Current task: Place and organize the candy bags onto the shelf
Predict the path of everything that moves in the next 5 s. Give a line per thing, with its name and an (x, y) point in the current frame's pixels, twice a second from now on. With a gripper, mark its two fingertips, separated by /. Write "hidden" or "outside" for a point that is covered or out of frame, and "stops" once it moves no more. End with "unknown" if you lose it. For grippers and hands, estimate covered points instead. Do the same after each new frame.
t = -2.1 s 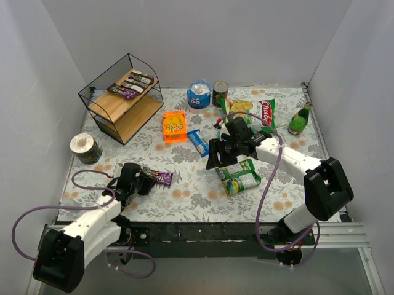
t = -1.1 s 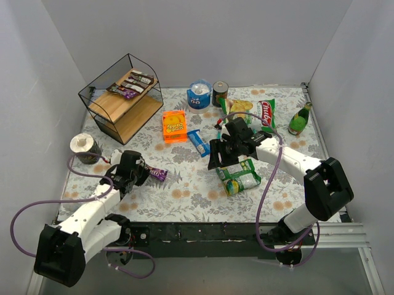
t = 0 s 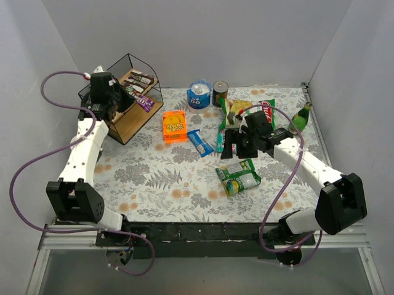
purple candy bag: (140, 99) (127, 94) (117, 96) (115, 96) (114, 96) (113, 97) (111, 97) (111, 96) hidden (111, 96) (111, 96)
robot's left gripper: (135, 99)/(136, 99) (120, 94)/(121, 94) (110, 97)/(111, 96) (110, 97)/(111, 96) (110, 97)/(111, 96) (106, 97)/(109, 94) (102, 96)/(105, 93) (108, 87)/(118, 77) (169, 112)/(186, 102) (185, 151)/(201, 139) (191, 149)/(200, 138)
robot's right gripper: (222, 157)/(238, 157) (224, 153)/(241, 153) (224, 153)/(240, 153) (225, 151)/(241, 151) (226, 150)/(242, 151) (227, 150)/(242, 151) (226, 150)/(241, 151) (226, 150)/(241, 151) (228, 149)/(243, 150) (233, 147)/(249, 149) (235, 149)/(251, 151)

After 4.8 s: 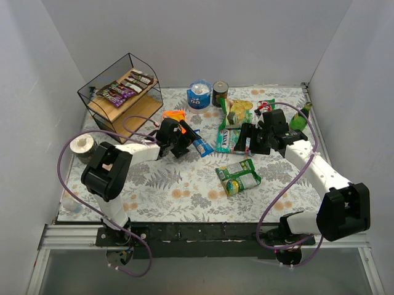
blue candy bag: (199, 143) (200, 142) (201, 142) (203, 142) (203, 141) (202, 140) (194, 135) (166, 108) (128, 91) (104, 93) (101, 97)
robot's left gripper: (188, 150)/(200, 138) (194, 146)/(199, 141) (195, 145)/(196, 144) (189, 146)/(199, 136) (194, 140)/(199, 136) (198, 137)/(199, 137) (193, 135)/(193, 135) (167, 107)/(167, 106) (120, 89)/(121, 88) (94, 90)/(95, 89) (93, 95)/(93, 94)

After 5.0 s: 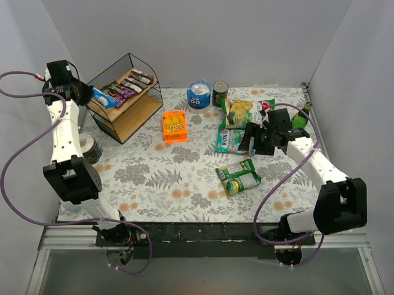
blue candy bag: (101, 97) (103, 101) (104, 100) (104, 101) (103, 105) stops
green candy bag: (238, 177) (238, 177) (238, 177) (238, 177) (238, 177) (238, 177) (238, 177) (238, 177) (238, 177) (237, 178) (230, 179)
robot's left gripper: (92, 95)/(93, 94) (95, 100)/(95, 99) (95, 98)/(95, 97) (95, 97)/(95, 96) (92, 97)/(95, 92) (92, 96)/(96, 90) (92, 76)/(105, 58) (171, 101)/(188, 90) (203, 151)/(223, 148) (203, 164)/(222, 162) (188, 172)/(207, 166)
robot's right gripper: (239, 149)/(255, 152) (239, 149)/(254, 153) (239, 149)/(255, 153) (240, 149)/(255, 153) (240, 148)/(255, 152) (240, 148)/(255, 152) (245, 142)/(261, 147) (246, 142)/(263, 147) (247, 159)/(261, 165) (251, 179)/(253, 180) (236, 187)/(236, 187)

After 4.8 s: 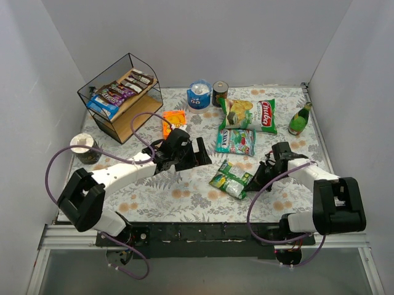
green candy bag: (232, 180) (224, 176) (221, 175) (222, 175) (220, 178) (218, 179) (215, 181) (207, 181) (190, 160) (173, 139) (161, 121)
robot's left gripper: (192, 167)/(211, 162) (190, 180)/(208, 172) (199, 184)/(212, 176) (204, 183)/(215, 173) (205, 183)/(215, 173) (199, 187)/(211, 177) (202, 187)/(206, 183) (195, 185)/(197, 184) (172, 160)/(174, 159) (153, 130)/(153, 128) (154, 120)/(155, 119)
robot's right gripper: (244, 190)/(244, 190) (223, 183)/(223, 184) (224, 165)/(232, 170) (239, 169)/(240, 169) (233, 178)/(234, 179) (232, 179)/(233, 180) (230, 183)/(231, 184) (230, 182)/(232, 183) (228, 169)/(232, 171) (229, 161)/(232, 163) (232, 159)/(235, 161)

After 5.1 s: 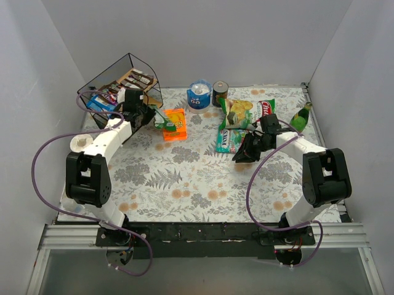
orange Scrub Daddy box: (174, 124) (174, 124) (174, 124) (175, 124) (175, 124) (175, 124) (182, 123) (191, 121) stops
robot's left gripper: (153, 114)/(154, 113) (152, 109)/(153, 108) (147, 108)/(152, 103) (152, 121)/(160, 111) (162, 137)/(169, 130) (160, 127)/(169, 119) (165, 130)/(173, 124) (184, 129)/(192, 126) (168, 127)/(181, 116) (152, 143)/(159, 129) (152, 138)/(155, 130)

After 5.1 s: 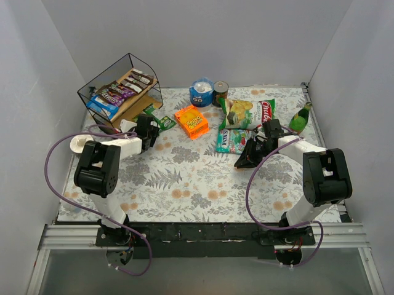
robot's left gripper: (152, 137)/(155, 130) (152, 133)/(152, 132) (151, 122)/(151, 121) (126, 140)/(134, 126) (107, 162)/(120, 141) (104, 146)/(119, 124) (100, 146)/(115, 125) stops
robot's right gripper: (235, 165)/(237, 166) (235, 167)/(237, 168) (228, 164)/(237, 170) (183, 130)/(194, 134) (161, 124)/(171, 128) (161, 125)/(170, 129) (159, 130)/(166, 134) (157, 127)/(164, 133) (155, 130)/(160, 137) (159, 132)/(159, 132) (153, 130)/(153, 130)

